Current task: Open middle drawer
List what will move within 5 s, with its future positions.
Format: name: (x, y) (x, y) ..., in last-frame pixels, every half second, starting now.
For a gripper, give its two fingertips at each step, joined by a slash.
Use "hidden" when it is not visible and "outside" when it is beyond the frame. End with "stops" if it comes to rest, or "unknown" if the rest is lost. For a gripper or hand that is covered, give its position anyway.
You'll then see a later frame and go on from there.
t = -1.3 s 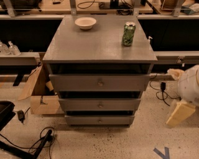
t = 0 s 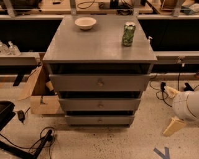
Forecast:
robot gripper: (165, 88)/(164, 135) (149, 89)/(150, 131) (139, 92)/(142, 130) (132, 94)/(136, 129) (125, 96)/(130, 128) (116, 94)/(122, 123) (115, 93)/(120, 121) (116, 94)/(120, 120) (116, 94)/(120, 120) (118, 98)/(119, 115) (118, 103)/(118, 112)

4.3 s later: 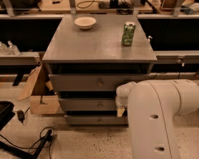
robot gripper: (117, 96)/(119, 116) (118, 101)/(118, 113) (118, 106)/(118, 110) (118, 106)/(118, 110) (119, 106)/(118, 110) (119, 107)/(119, 111) (119, 107)/(119, 111) (119, 106)/(119, 113) (118, 102)/(119, 116) (118, 98)/(122, 122) (117, 97)/(120, 123)

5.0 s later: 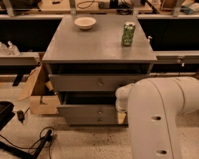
robot gripper: (117, 97)/(120, 123) (117, 103)/(119, 120) (118, 111)/(119, 117) (118, 111)/(119, 117) (118, 111)/(119, 117) (118, 108)/(119, 122) (118, 104)/(120, 126) (117, 102)/(122, 131) (117, 100)/(121, 129) (118, 101)/(121, 128) (119, 108)/(121, 126)

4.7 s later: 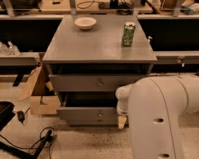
robot gripper: (118, 102)/(121, 128) (120, 110)/(121, 124) (121, 116)/(121, 121) (121, 116)/(121, 121) (121, 116)/(121, 121) (121, 116)/(121, 121) (121, 115)/(121, 121) (120, 112)/(121, 124) (119, 105)/(122, 132) (119, 102)/(122, 131) (117, 98)/(119, 117)

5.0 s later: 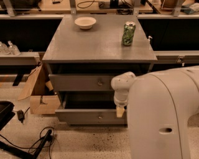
gray drawer with round knob: (99, 108) (99, 108) (99, 108) (99, 108) (99, 108) (99, 109) (99, 109) (99, 110) (99, 111) (99, 112) (99, 114)
robot gripper: (117, 98)/(119, 117) (118, 102)/(118, 109) (118, 104)/(118, 107) (118, 104)/(118, 107) (117, 102)/(117, 105) (117, 105)/(118, 108) (118, 108)/(119, 111) (119, 111)/(120, 114) (120, 114)/(121, 116) (120, 116)/(121, 119) (120, 119)/(121, 122)

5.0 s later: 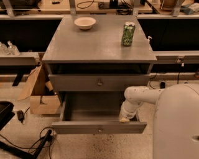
gray drawer with round knob: (99, 114) (99, 115) (99, 116) (99, 116) (99, 116) (100, 118) (100, 120) stops
robot gripper: (120, 119)/(121, 122) (120, 122)/(121, 125) (120, 123)/(122, 126) (120, 123)/(122, 126) (120, 123)/(122, 126) (120, 117)/(123, 133) (119, 113)/(123, 138) (119, 116)/(123, 134) (119, 118)/(121, 120) (119, 118)/(121, 120) (120, 120)/(121, 123)

